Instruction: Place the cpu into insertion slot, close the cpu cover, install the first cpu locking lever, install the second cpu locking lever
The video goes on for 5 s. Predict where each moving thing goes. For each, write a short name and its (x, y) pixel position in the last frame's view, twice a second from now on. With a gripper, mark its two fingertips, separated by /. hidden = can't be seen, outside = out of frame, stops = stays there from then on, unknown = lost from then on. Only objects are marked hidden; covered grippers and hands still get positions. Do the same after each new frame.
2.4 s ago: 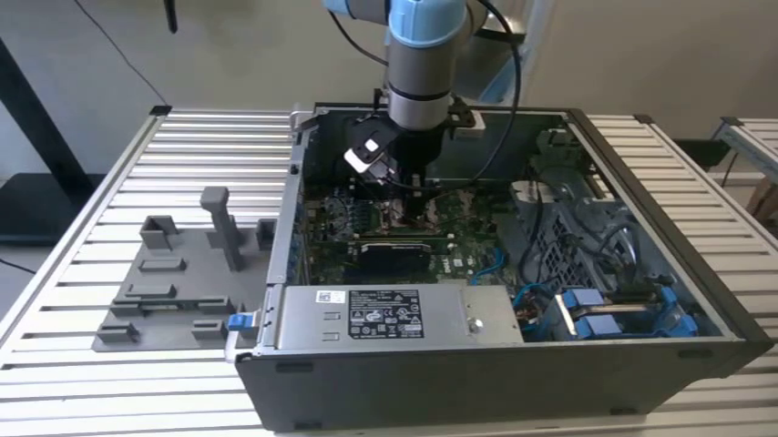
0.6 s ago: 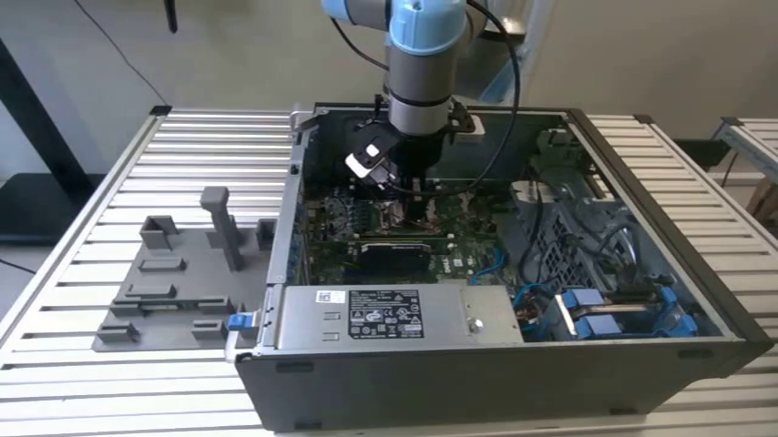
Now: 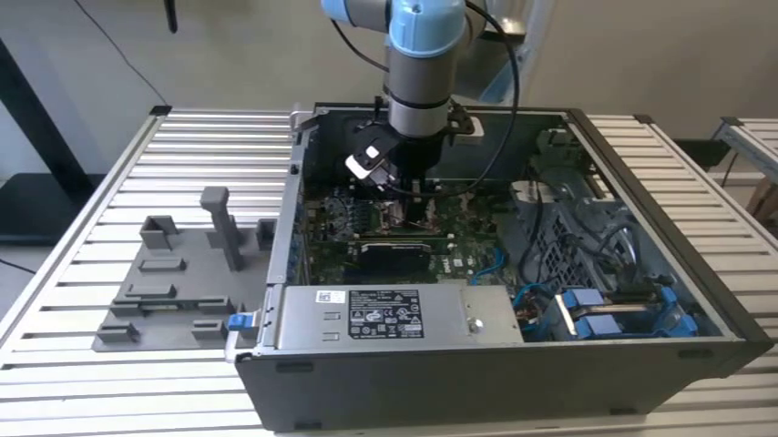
gripper: (409, 228)/(406, 207) (409, 228)/(406, 207) (409, 228)/(405, 208) (409, 228)/(405, 208) (409, 228)/(405, 208) (408, 229)/(406, 209) (408, 229)/(406, 208) (409, 224)/(406, 201) (411, 216)/(407, 192) (411, 209)/(408, 185) (412, 202)/(408, 179)

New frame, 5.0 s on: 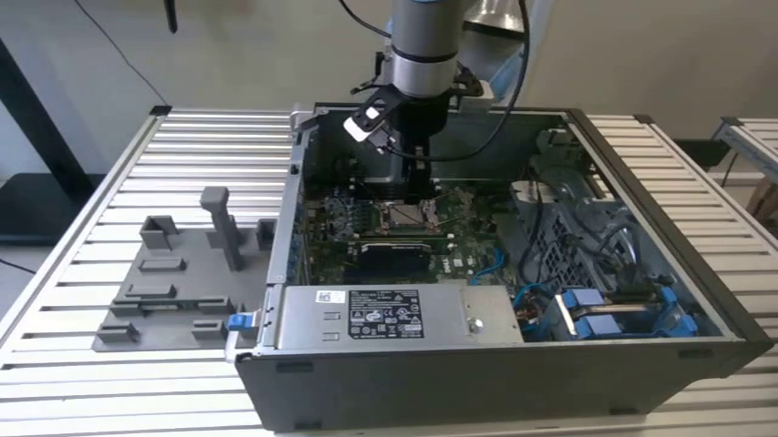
gripper: (412, 202)/(408, 179) (413, 197)/(409, 174) (413, 192)/(410, 168) (413, 191)/(410, 168) (413, 188)/(410, 173) (412, 183)/(411, 178) (412, 181)/(412, 181) (414, 181)/(414, 181) (419, 182)/(419, 182) (425, 182)/(425, 182) (432, 183)/(432, 183)

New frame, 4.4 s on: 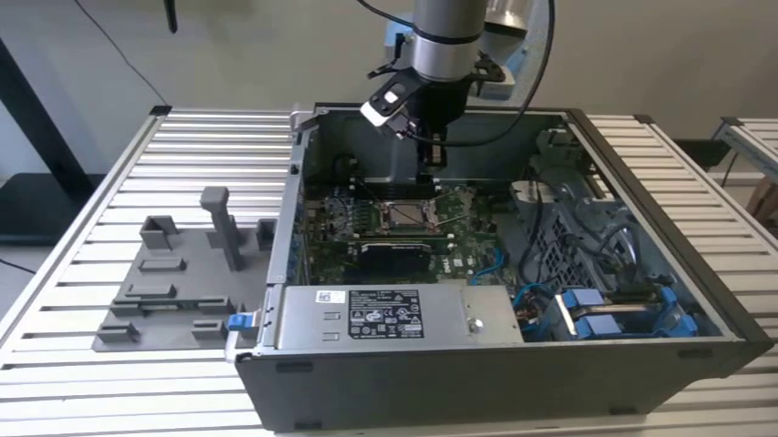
gripper: (424, 182)/(424, 182) (430, 183)/(430, 183) (438, 183)/(438, 183) (446, 183)/(446, 183) (458, 183)/(458, 183) (468, 183)/(468, 183) (475, 184)/(475, 184) (479, 184)/(479, 184) stops

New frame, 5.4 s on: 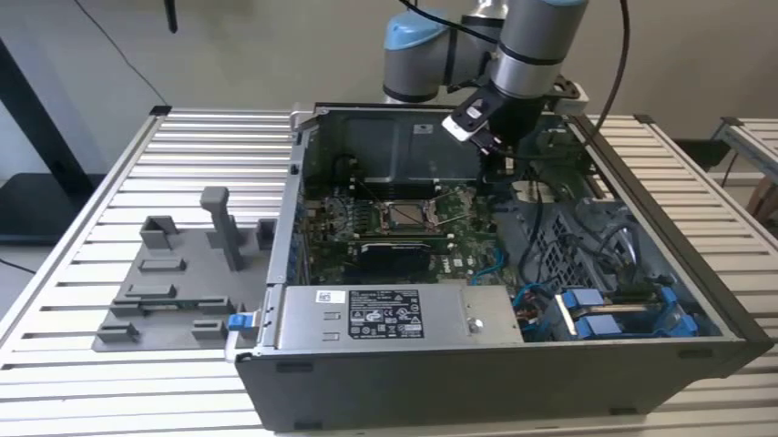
gripper: (483, 190)/(483, 189) (482, 192)/(482, 192) (481, 195)/(481, 195) (481, 198)/(481, 198) (480, 201)/(480, 201) stops

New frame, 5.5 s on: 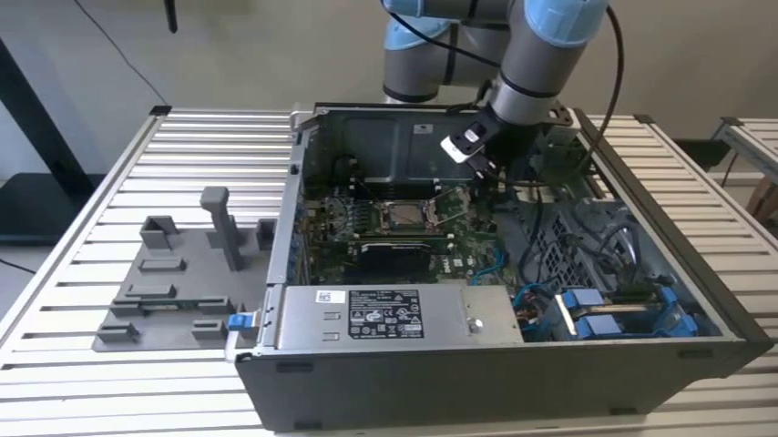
metal CPU cover frame: (451, 205) (449, 204) (447, 203) (445, 202) (442, 201) (436, 199) (431, 199) (428, 199) (426, 200) (417, 208) (408, 215)
gripper: (475, 201)/(475, 200) (474, 198)/(473, 198) (471, 197)/(471, 197) (467, 195)/(467, 194) (461, 191)/(461, 191) (455, 189)/(455, 189) (450, 188)/(450, 188) (444, 187)/(444, 187) (440, 186)/(440, 186) stops

